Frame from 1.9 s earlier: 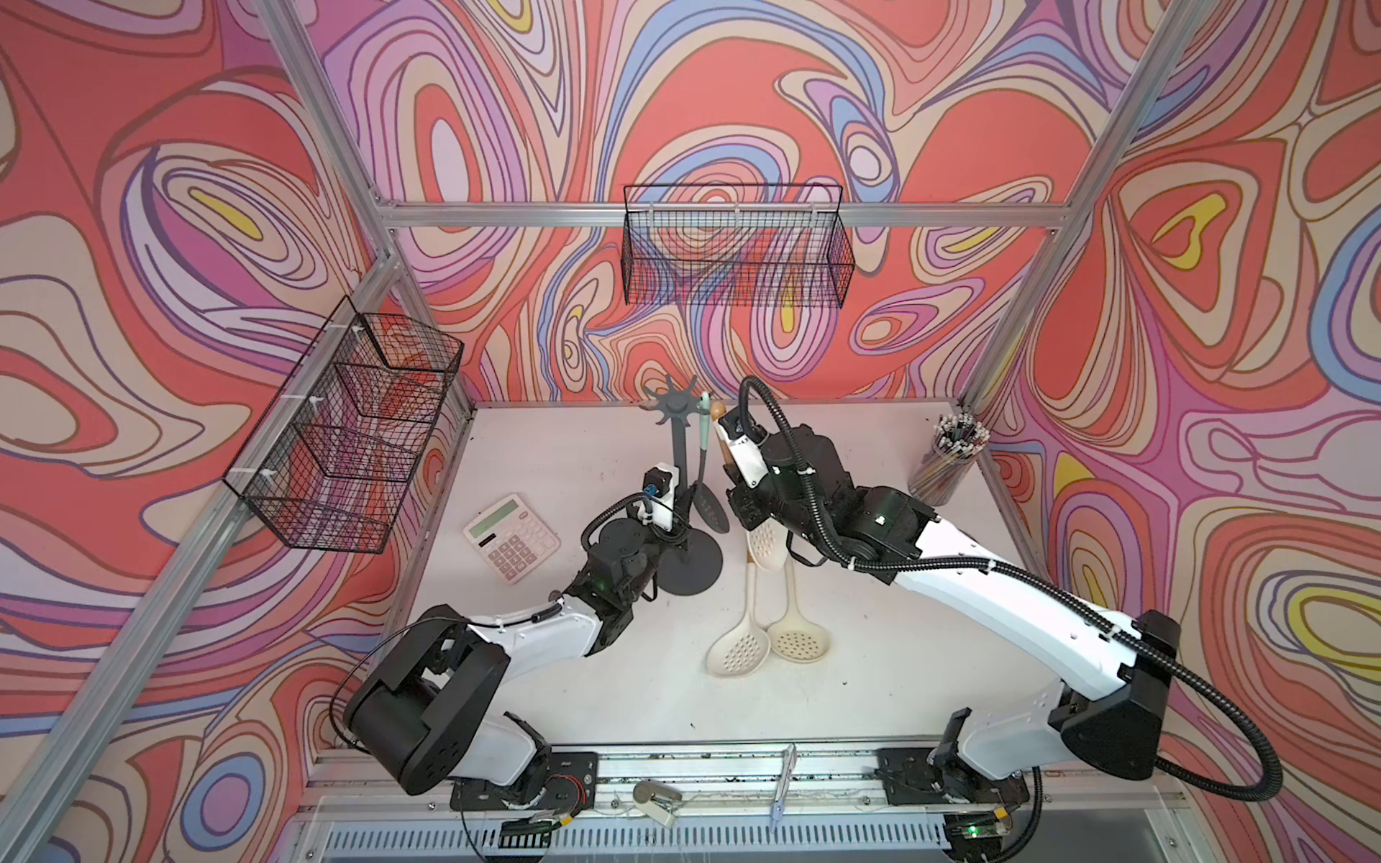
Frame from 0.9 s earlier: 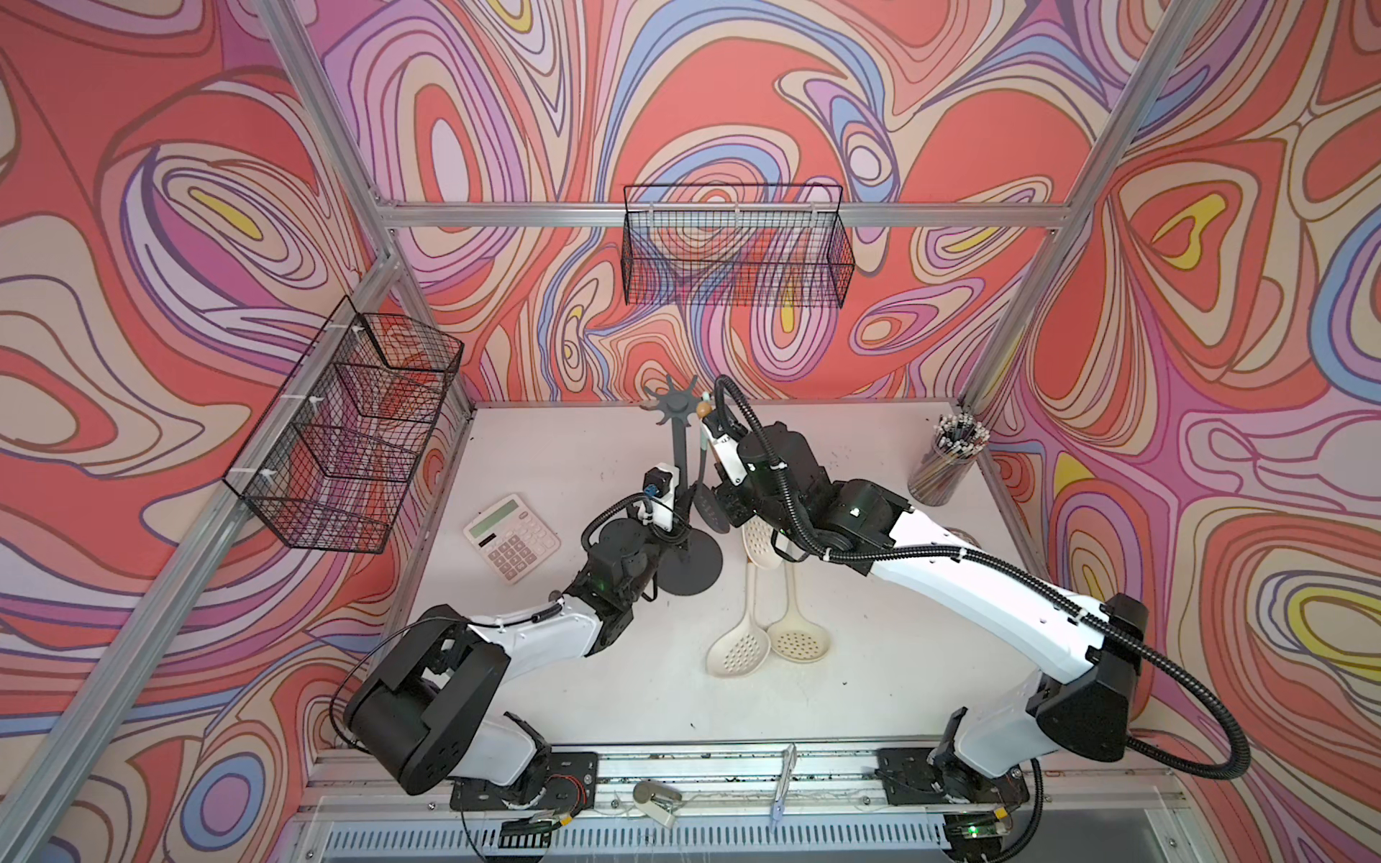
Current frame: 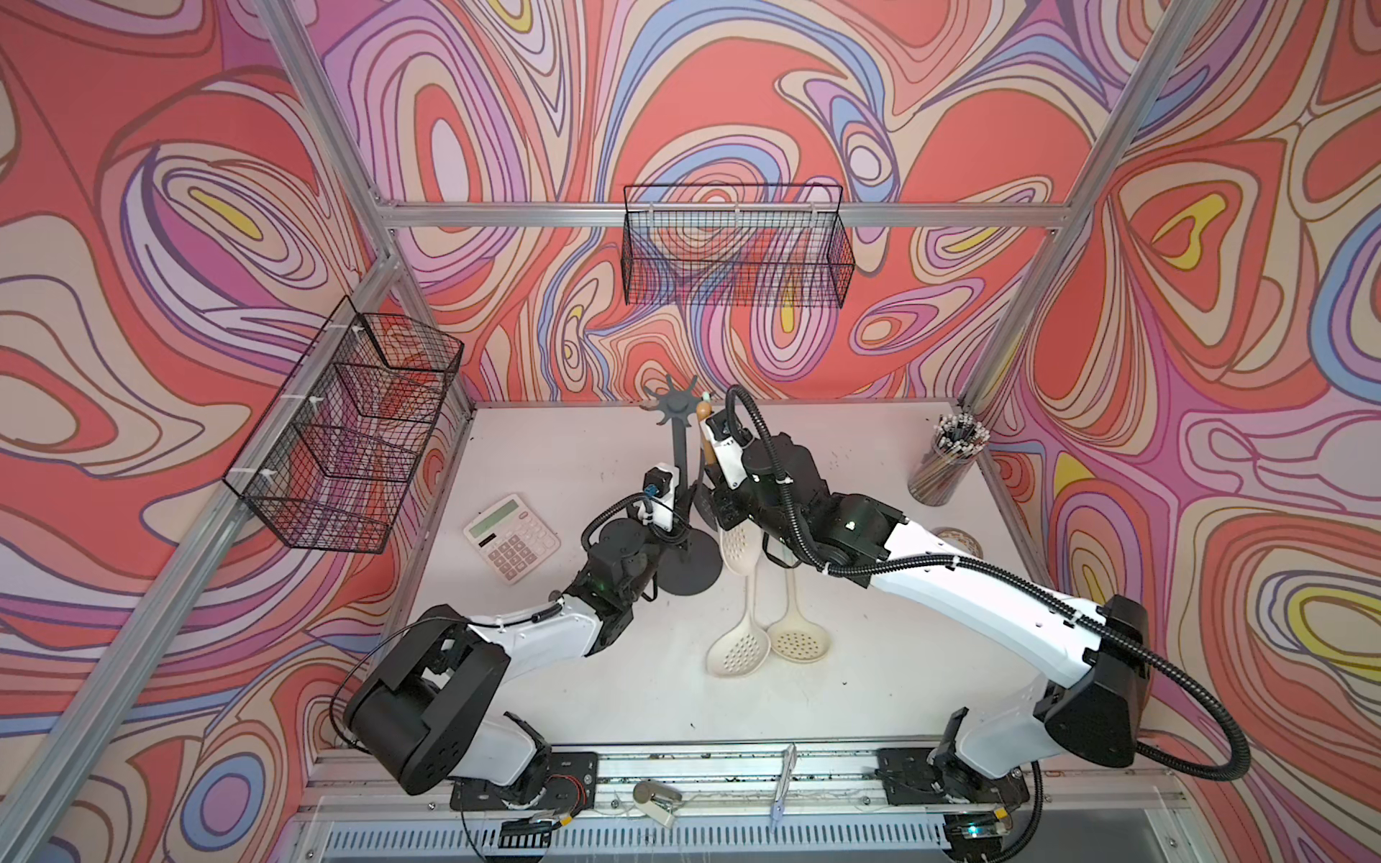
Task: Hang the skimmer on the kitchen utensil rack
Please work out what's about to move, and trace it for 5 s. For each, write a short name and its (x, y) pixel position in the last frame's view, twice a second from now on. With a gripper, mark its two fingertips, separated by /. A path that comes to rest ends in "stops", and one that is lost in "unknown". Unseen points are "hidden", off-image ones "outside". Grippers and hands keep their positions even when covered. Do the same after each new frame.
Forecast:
cream slotted spoon with wooden handle: (727, 492) (725, 496) (712, 494) (717, 495) (711, 498) (713, 498) (722, 494) (717, 490) (710, 480) stops
robot's right gripper: (708, 469)/(715, 465) (708, 475)/(718, 470) (714, 495)/(730, 485) (738, 475)/(756, 465) (769, 467)/(787, 462) (787, 501)/(802, 500) (793, 511)/(807, 510) (789, 522)/(803, 522) (784, 555)/(799, 555) (788, 569)/(801, 568) (783, 566)/(792, 566)

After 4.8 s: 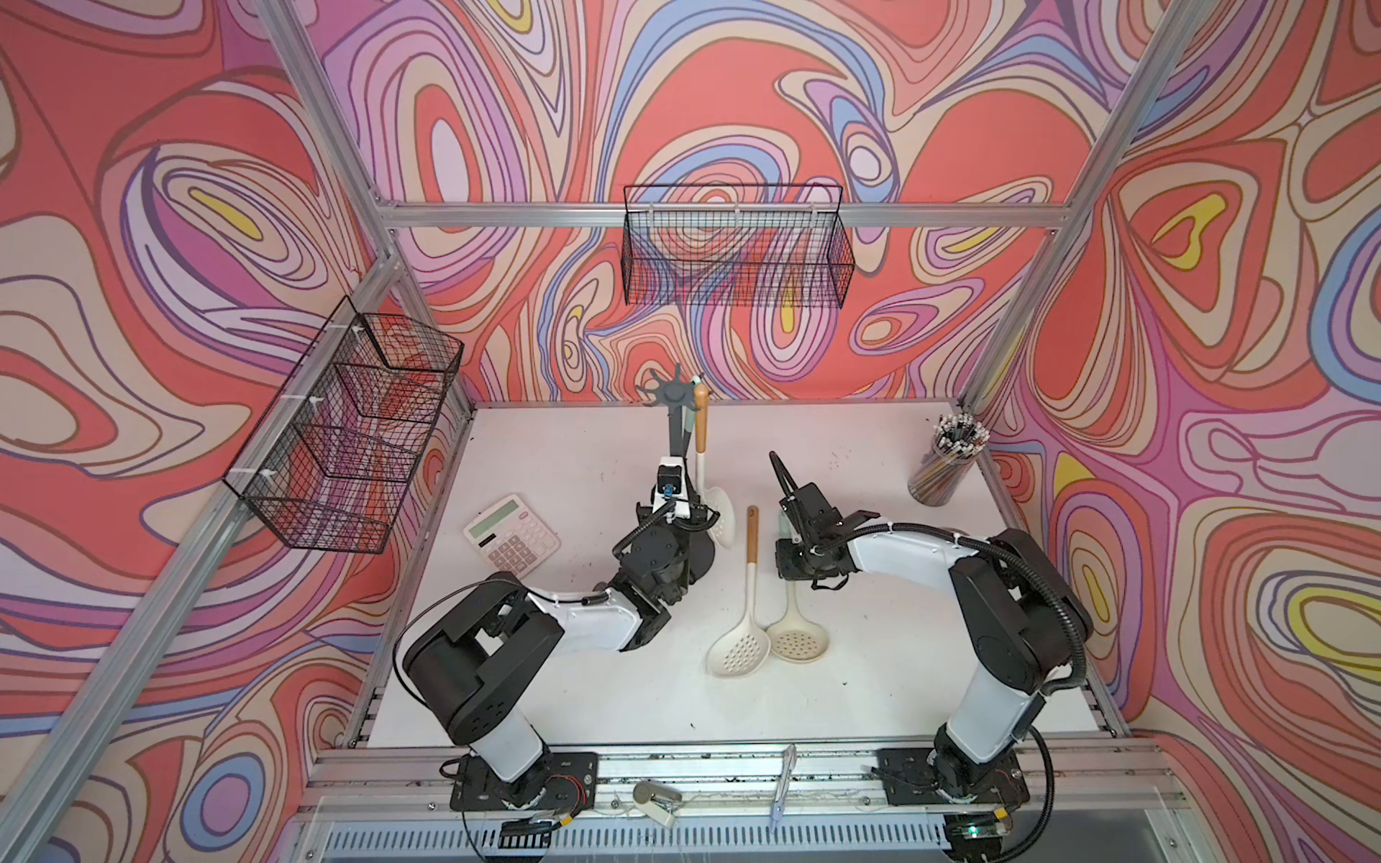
cream skimmer with mint handle: (794, 595) (800, 597) (820, 561) (822, 513) (818, 513) (815, 509) (799, 512) (777, 523) (756, 526) stops
robot's left gripper: (672, 461)/(683, 462) (671, 460)/(683, 460) (671, 460)/(682, 460) (675, 462)/(687, 463) (662, 457)/(688, 460) (656, 459)/(692, 466) (621, 476)/(662, 486) (594, 482)/(633, 487) (604, 482)/(641, 488) stops
robot's right gripper: (783, 567)/(794, 567) (788, 568)/(791, 568) (807, 523)/(810, 523) (806, 476)/(809, 476) (800, 475)/(803, 474) (795, 474)/(798, 473) (777, 474)/(780, 471) (749, 496)/(752, 494) (730, 500)/(732, 497) stops

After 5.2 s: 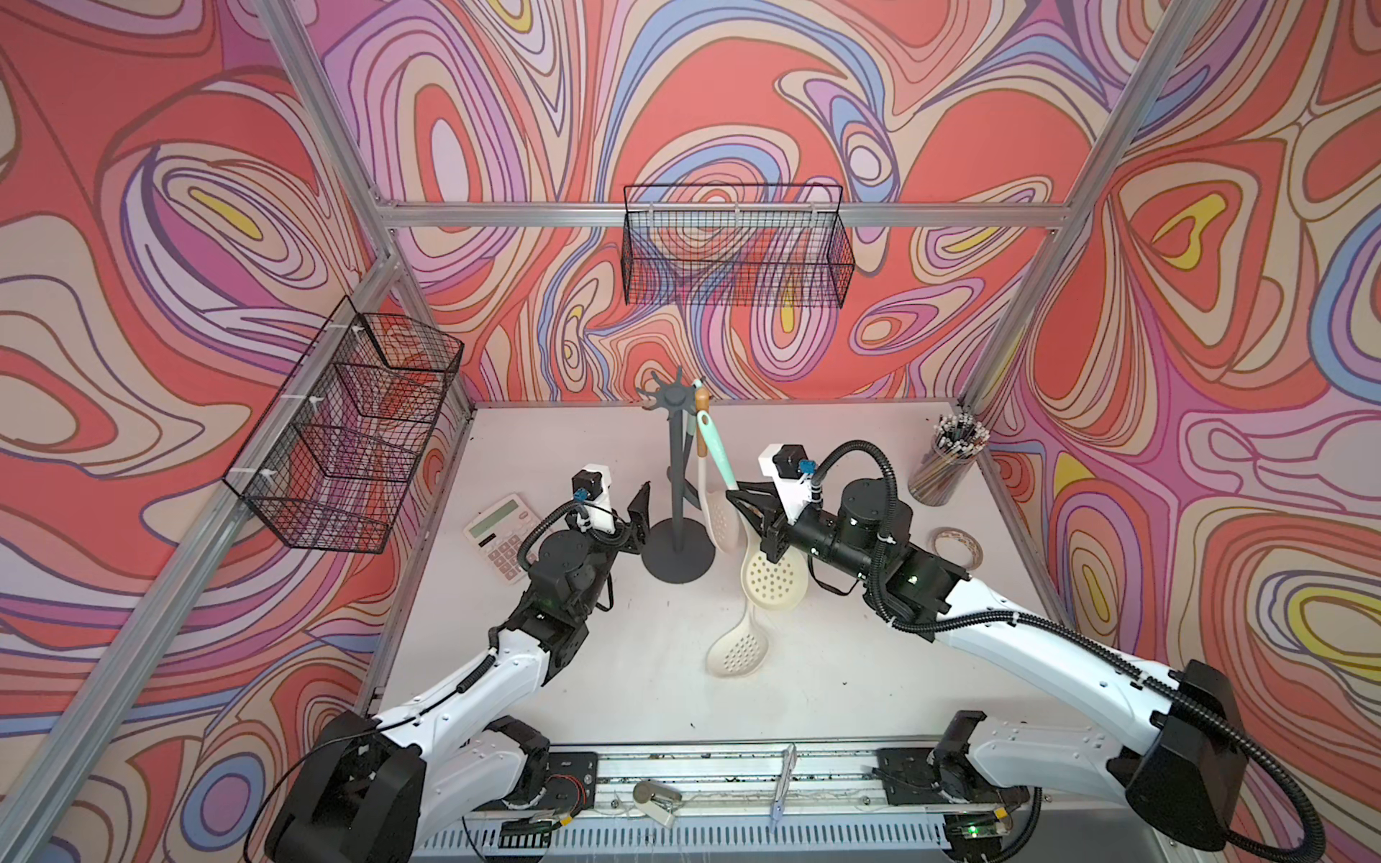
cream skimmer with mint handle: (751, 518) (745, 513) (738, 511) (729, 509) (703, 499) stops
robot's left gripper: (610, 479)/(647, 485) (611, 479)/(648, 485) (611, 478)/(648, 484) (611, 478)/(647, 484) (610, 478)/(647, 484) (610, 478)/(647, 484) (604, 476)/(641, 481) (596, 485)/(634, 489) (592, 491)/(629, 494) (596, 497)/(632, 500) (591, 504)/(627, 507)
robot's right gripper: (728, 492)/(731, 489) (721, 488)/(724, 486) (714, 487)/(717, 485) (707, 484)/(710, 481) (703, 488)/(715, 476) (735, 482)/(748, 471) (761, 531)/(772, 529) (753, 574)/(757, 574) (744, 580)/(754, 580) (746, 583)/(756, 584) (739, 578)/(744, 578)

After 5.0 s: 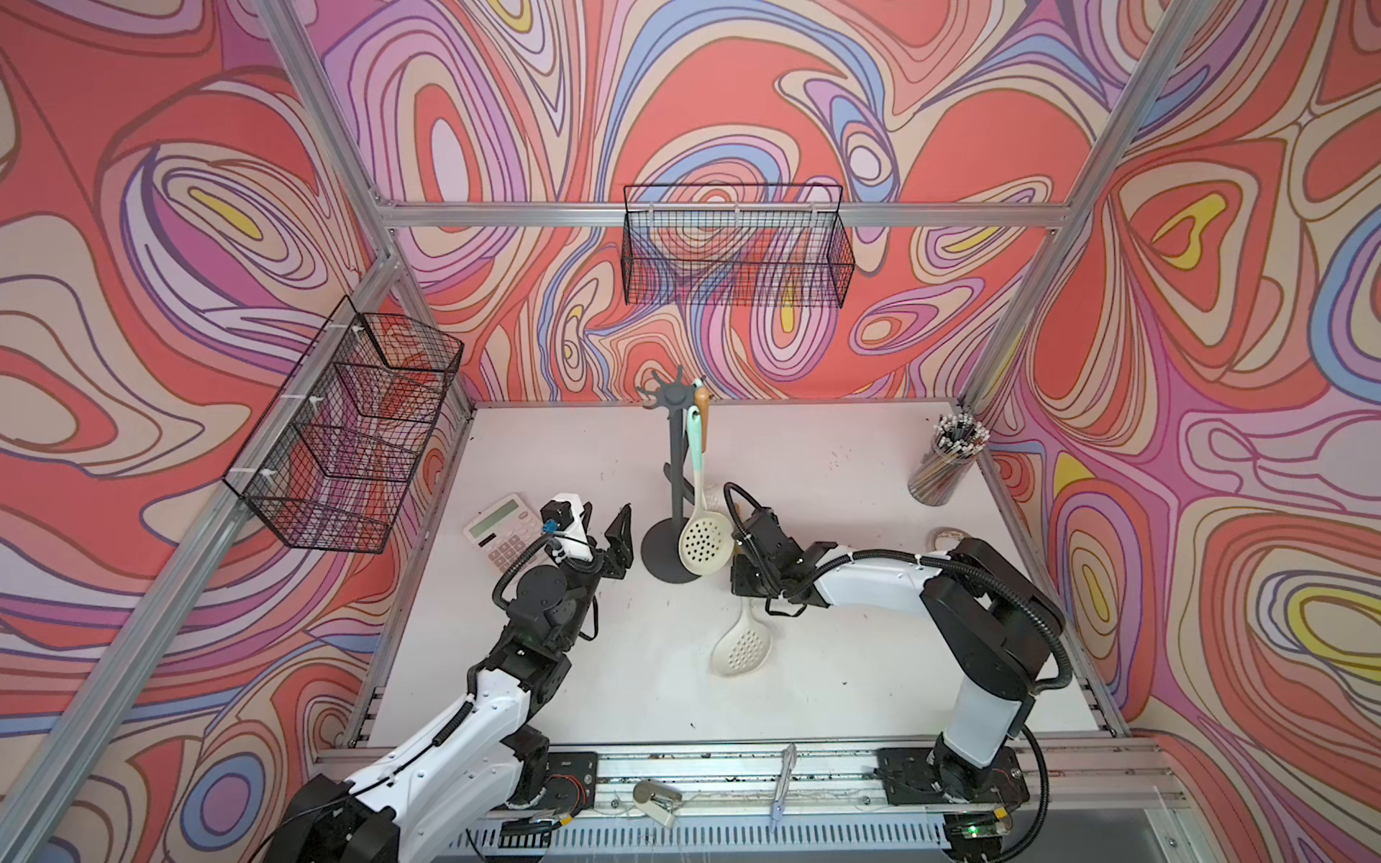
cream slotted spoon with wooden handle: (708, 468) (708, 468) (708, 468) (708, 468) (708, 468) (708, 468) (706, 462) (706, 457) (710, 451) (707, 440) (706, 440)
cream skimmer with mint handle: (701, 498) (701, 498) (701, 498) (701, 498) (701, 498) (701, 498) (699, 492) (703, 488) (716, 481) (725, 466) (723, 464)
large cream skimmer with wooden handle: (744, 602) (768, 606) (786, 582) (787, 559) (789, 549) (791, 545) (792, 546) (788, 539) (768, 520) (762, 522) (752, 521)
robot's left gripper: (591, 504)/(627, 507) (595, 507)/(630, 510) (611, 501)/(646, 506) (626, 493)/(659, 501) (657, 461)/(683, 476) (675, 465)/(692, 476) (679, 465)/(685, 469) (680, 463)/(688, 467) (682, 460)/(691, 463) stops
robot's right gripper: (739, 578)/(744, 578) (754, 581)/(759, 581) (780, 547)/(784, 547) (788, 534)/(792, 533) (792, 524)/(795, 522) (794, 521)/(798, 520) (793, 523)/(797, 522) (788, 516)/(792, 515) (763, 496)/(766, 494) (755, 499)/(757, 496) (742, 497)/(744, 493)

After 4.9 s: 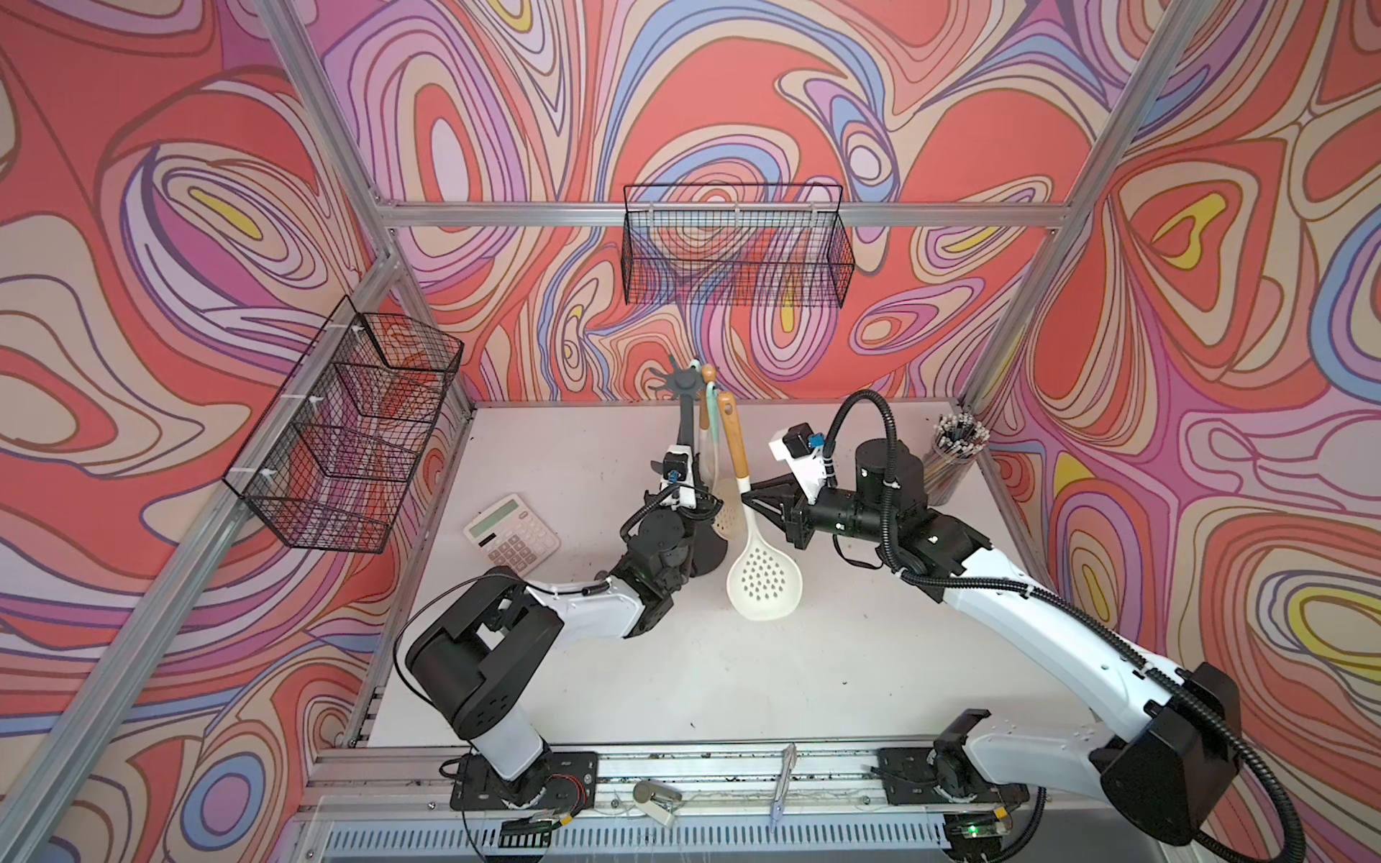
robot's left gripper: (685, 455)/(695, 456) (686, 455)/(696, 456) (686, 457)/(696, 458) (686, 457)/(696, 458) (686, 458)/(696, 459) (687, 459)/(697, 460) (674, 459)/(706, 465) (665, 469)/(701, 478) (650, 473)/(689, 482) (647, 474)/(687, 482) (638, 473)/(680, 481)

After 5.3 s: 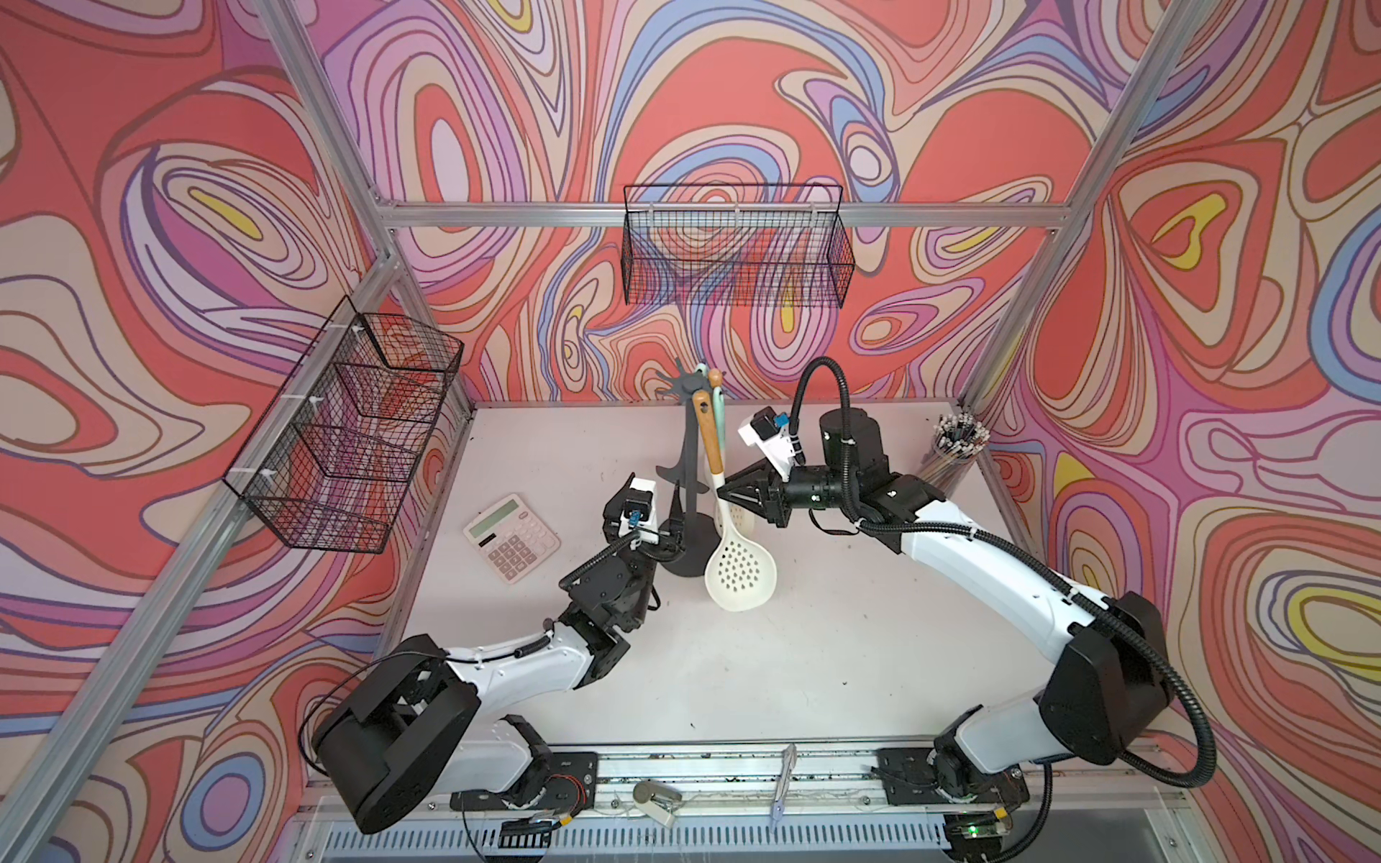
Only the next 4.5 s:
robot's left gripper: (636, 475)/(678, 482) (635, 475)/(677, 483) (622, 471)/(668, 478) (547, 477)/(601, 474) (512, 504)/(566, 498) (516, 537)/(570, 531) (519, 524)/(572, 519) stops
robot's right gripper: (719, 492)/(721, 487) (718, 494)/(723, 487) (732, 483)/(736, 478) (820, 453)/(837, 450) (846, 469)/(875, 471) (855, 477)/(885, 479) (874, 493)/(905, 495) (878, 502)/(927, 510) (878, 497)/(928, 505) unknown

